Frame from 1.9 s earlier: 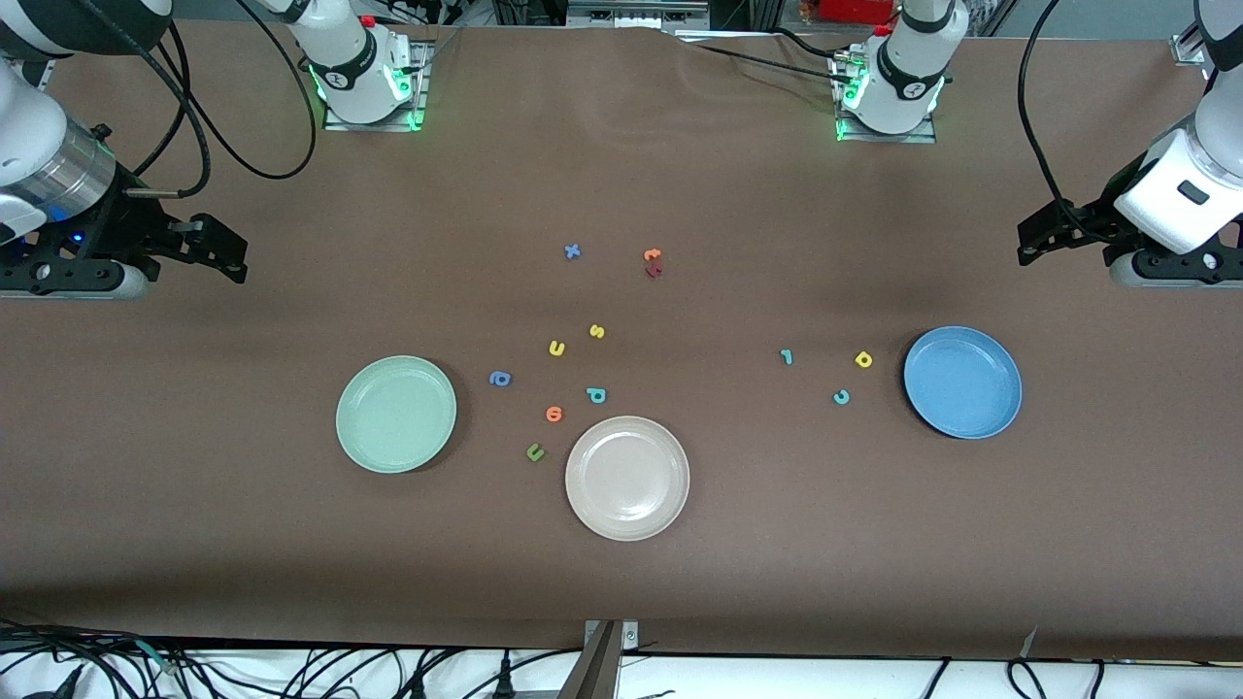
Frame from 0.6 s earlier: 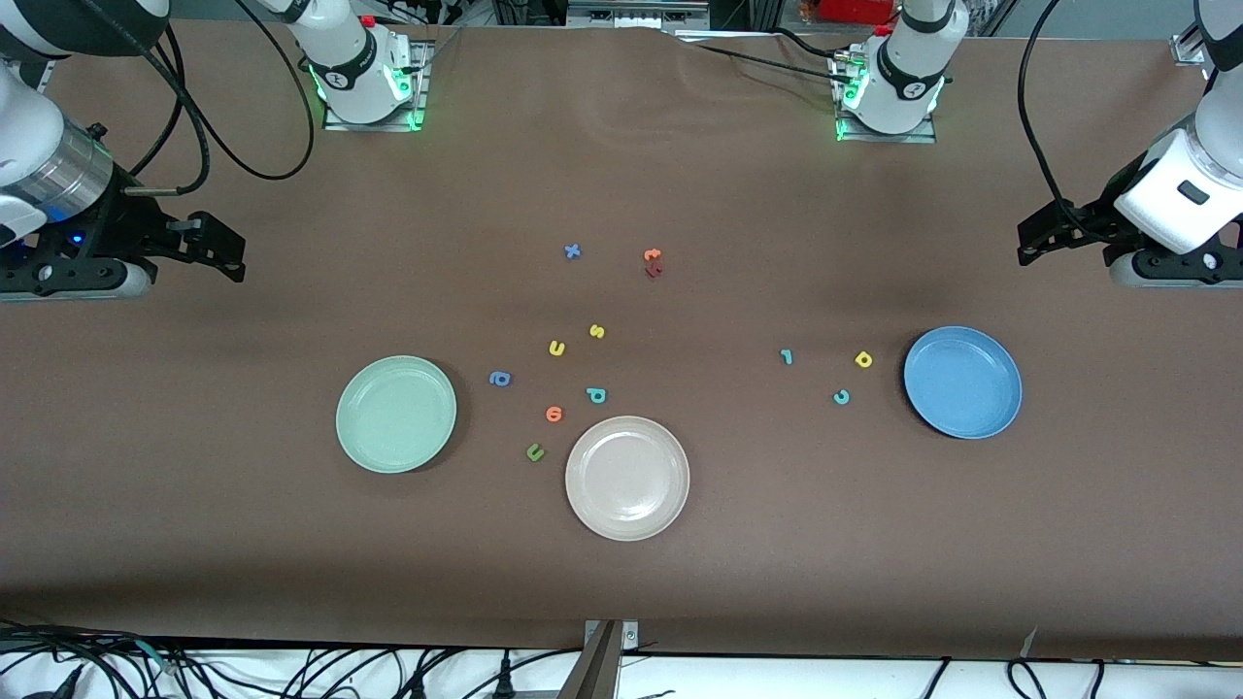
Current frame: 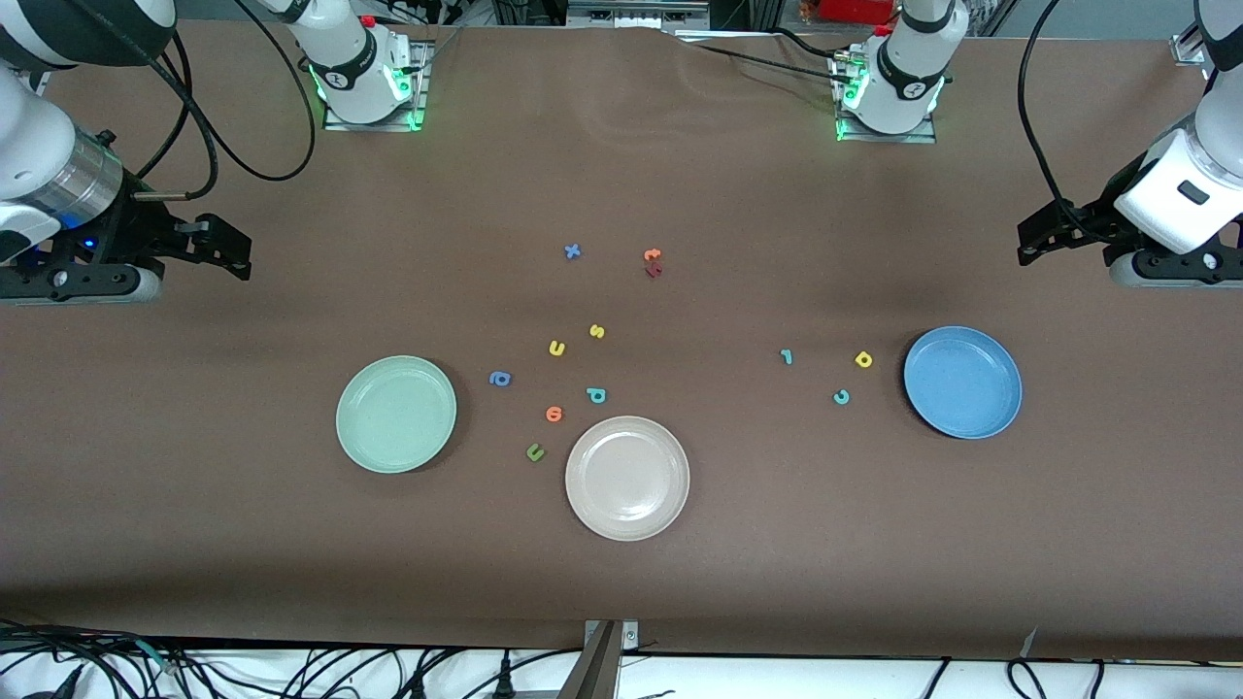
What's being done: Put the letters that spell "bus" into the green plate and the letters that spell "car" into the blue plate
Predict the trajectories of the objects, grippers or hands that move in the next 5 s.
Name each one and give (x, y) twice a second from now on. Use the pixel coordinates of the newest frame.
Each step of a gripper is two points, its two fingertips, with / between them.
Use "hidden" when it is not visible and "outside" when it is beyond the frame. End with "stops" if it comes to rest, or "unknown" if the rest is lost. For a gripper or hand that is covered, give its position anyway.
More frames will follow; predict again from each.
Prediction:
robot's right gripper: (167, 275)/(245, 274) (156, 278)/(235, 278) (162, 293)/(241, 293) (159, 293)/(238, 293) (151, 288)/(232, 288) (150, 284)/(231, 284) (150, 284)/(231, 284) (151, 283)/(233, 282) (155, 270)/(235, 268) (166, 269)/(247, 265) (191, 274)/(269, 268)

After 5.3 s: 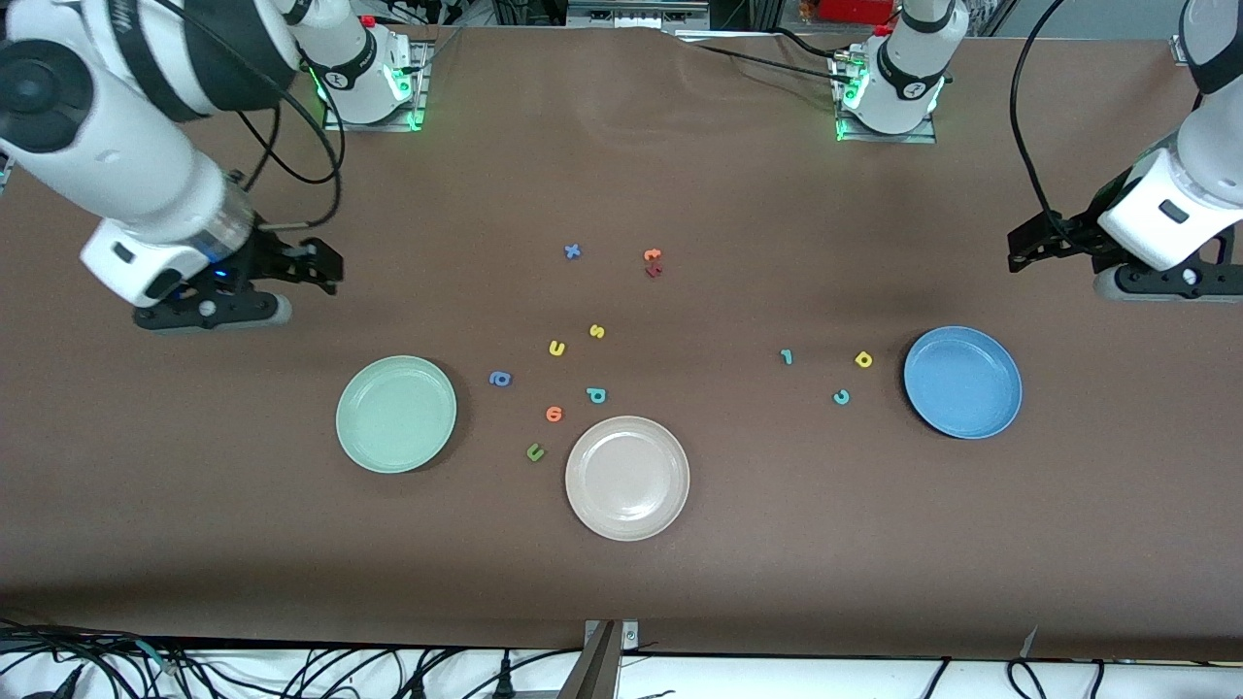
robot's left gripper: (1013, 264)/(1089, 265) (948, 306)/(1016, 311) (848, 384)/(904, 393) (829, 391)/(882, 401) (821, 392)/(871, 401) (827, 393)/(856, 398) (835, 395)/(849, 398) (886, 397)/(902, 400) (976, 395)/(992, 400) (951, 390)/(985, 403) (877, 376)/(926, 391)
robot's right gripper: (256, 295)/(331, 290) (345, 319)/(412, 326) (458, 334)/(517, 342) (527, 332)/(583, 333) (548, 382)/(600, 386) (562, 401)/(610, 405) (573, 393)/(620, 396) (573, 392)/(617, 396) (581, 396)/(611, 399) stops

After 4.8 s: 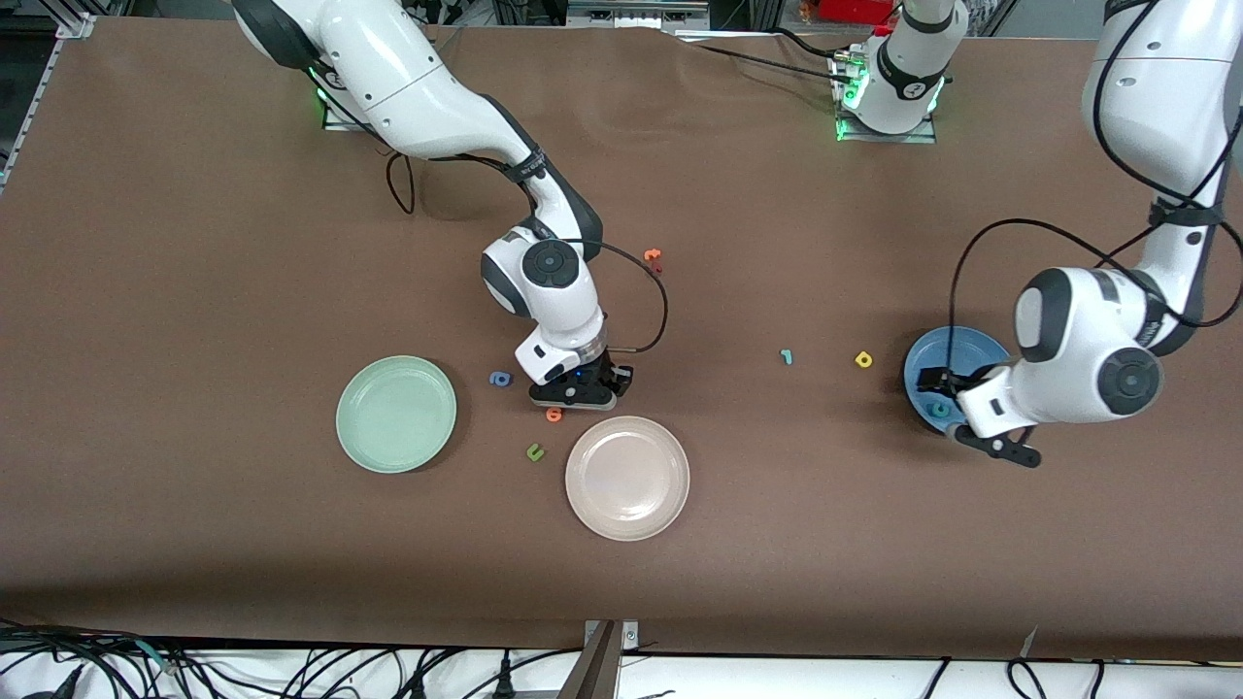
yellow letter a: (862, 359) (862, 359) hidden hidden hidden hidden hidden hidden hidden (961, 381) (961, 381)
robot's left gripper: (917, 384)/(965, 402) (851, 374)/(898, 390) (833, 354)/(873, 382) (842, 348)/(877, 375) (852, 347)/(869, 360) (860, 349)/(873, 359) (933, 354)/(949, 364) (962, 365)/(982, 377) (905, 355)/(949, 385) (814, 344)/(862, 364) (764, 345)/(809, 356)
robot's right gripper: (590, 401)/(608, 402) (588, 404)/(607, 405) (558, 410)/(577, 412) (437, 396)/(459, 395) (369, 375)/(390, 372) (381, 390)/(400, 387) (380, 399)/(409, 394) (440, 371)/(489, 376) (520, 350)/(559, 364) (542, 357)/(578, 369) (544, 358)/(577, 369)

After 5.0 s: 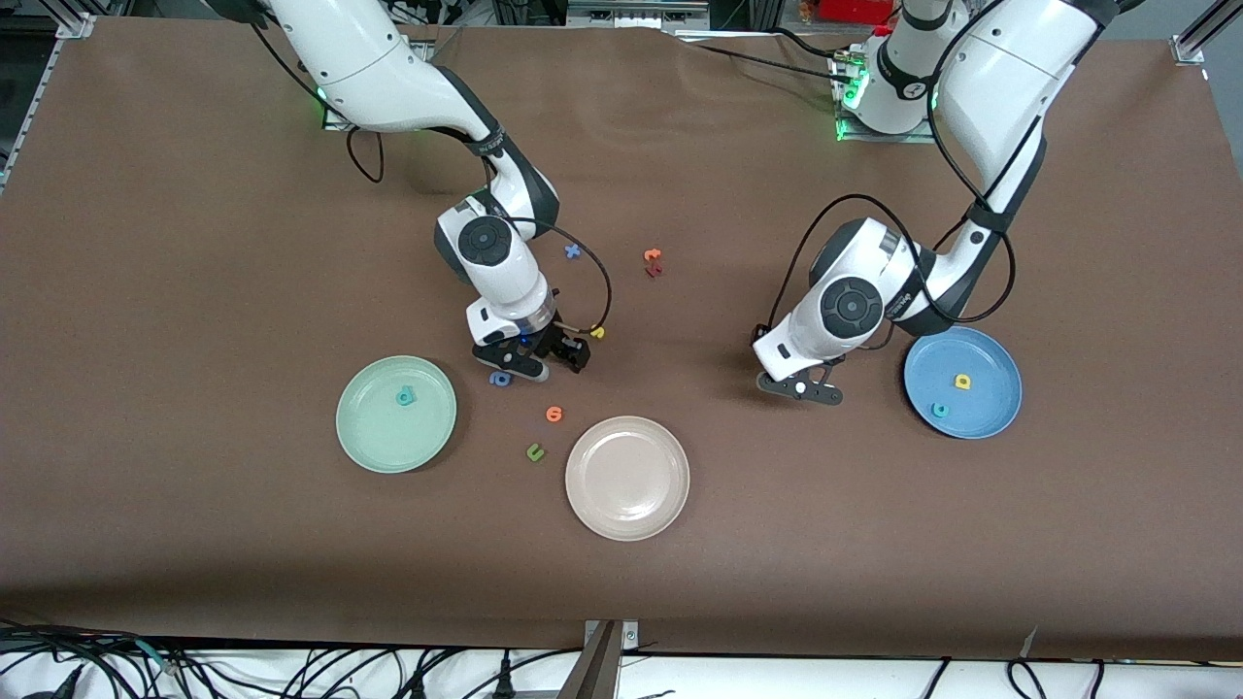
yellow letter u: hidden hidden (557, 348) (557, 348) (553, 349) (530, 359) hidden hidden (418, 384) stops
robot's left gripper: (764, 345)/(809, 356) (773, 350)/(797, 355) (779, 352)/(791, 355) (796, 354)/(806, 356) (896, 370)/(907, 373) (943, 365)/(964, 375) (922, 360)/(970, 383) (926, 371)/(978, 395) (959, 346)/(1023, 374) (1016, 274)/(1100, 292) (986, 265)/(1064, 276)
robot's right gripper: (544, 358)/(577, 369) (537, 346)/(572, 358) (534, 343)/(568, 356) (535, 343)/(567, 355) (546, 348)/(559, 352) (523, 358)/(536, 362) (420, 382)/(435, 383) (394, 388)/(410, 388) (395, 386)/(427, 388) (513, 347)/(544, 354) (561, 318)/(598, 329)

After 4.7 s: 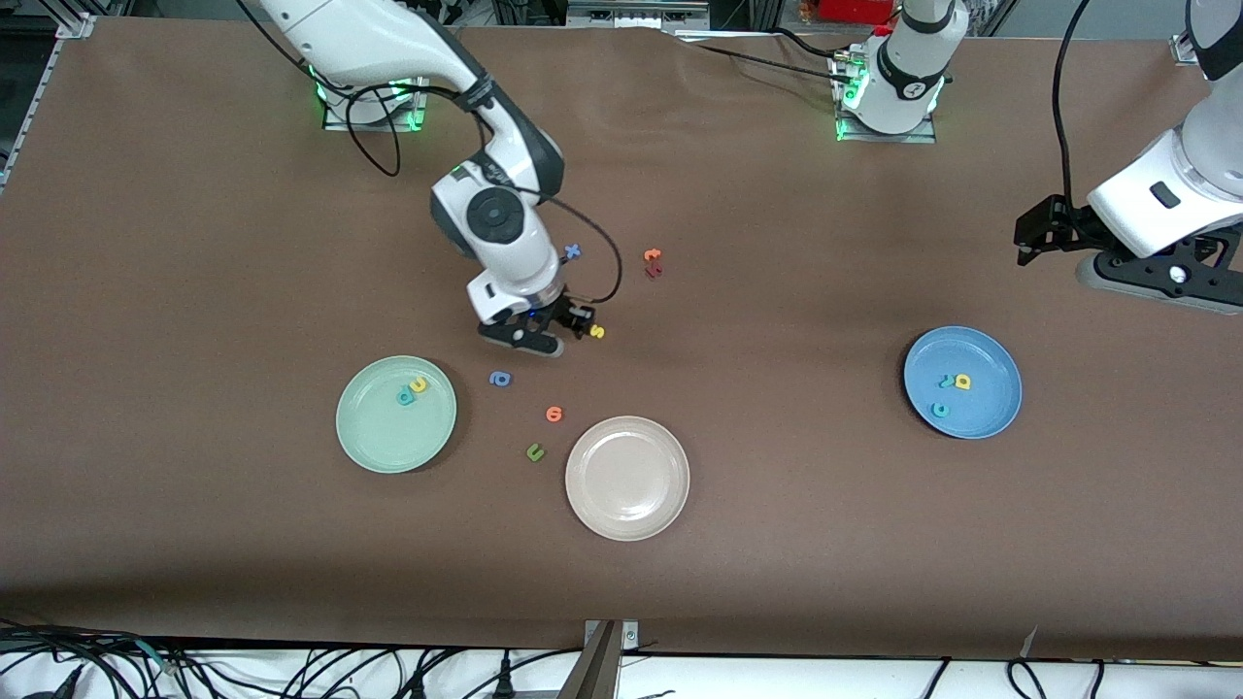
yellow letter s: (596, 332) hidden hidden hidden hidden hidden hidden hidden hidden (394, 412) (394, 412)
robot's left gripper: (1023, 258)/(1106, 275) (973, 257)/(1051, 267) (978, 249)/(1056, 258) stops
robot's right gripper: (548, 326)/(580, 334) (562, 322)/(598, 334) (573, 329)/(605, 344) (578, 331)/(608, 345) (587, 336)/(604, 343) (588, 341)/(602, 346) (522, 371)/(538, 375) (410, 400)/(427, 400) (373, 413)/(390, 412) (352, 414)/(402, 413) (272, 354)/(335, 359)

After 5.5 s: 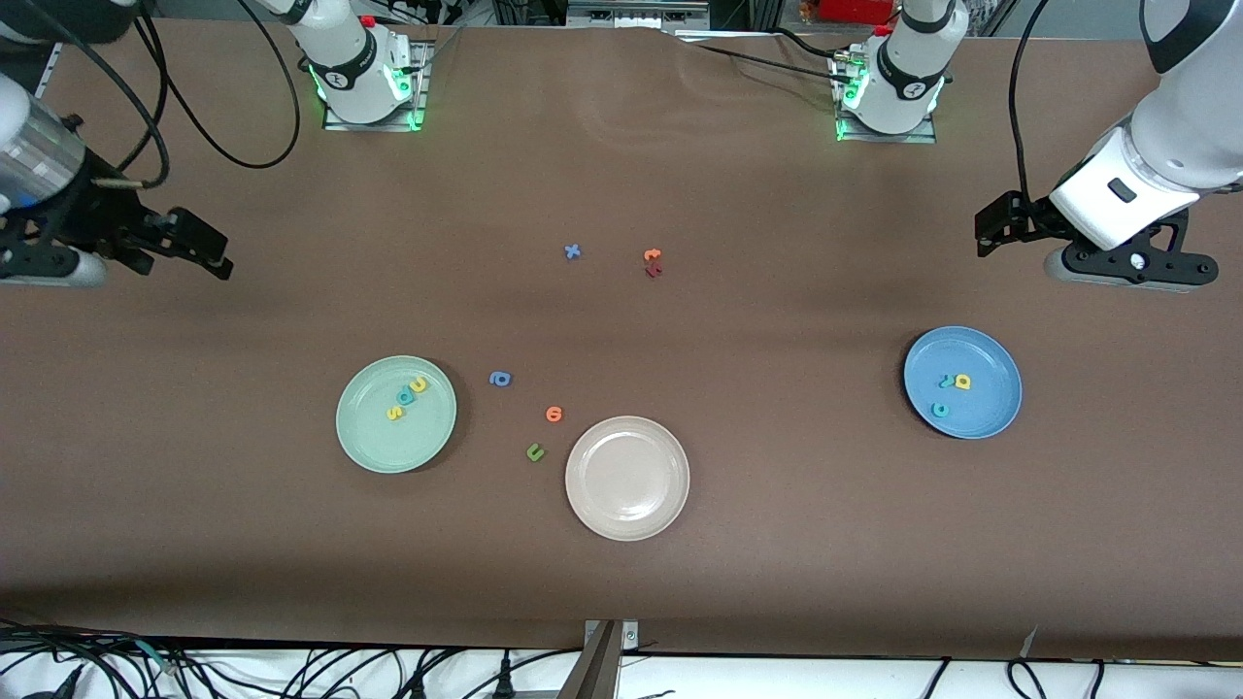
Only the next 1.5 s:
robot's right gripper: (156, 271)/(228, 275) (143, 270)/(215, 274) (130, 272)/(206, 275) (134, 260)/(216, 261)

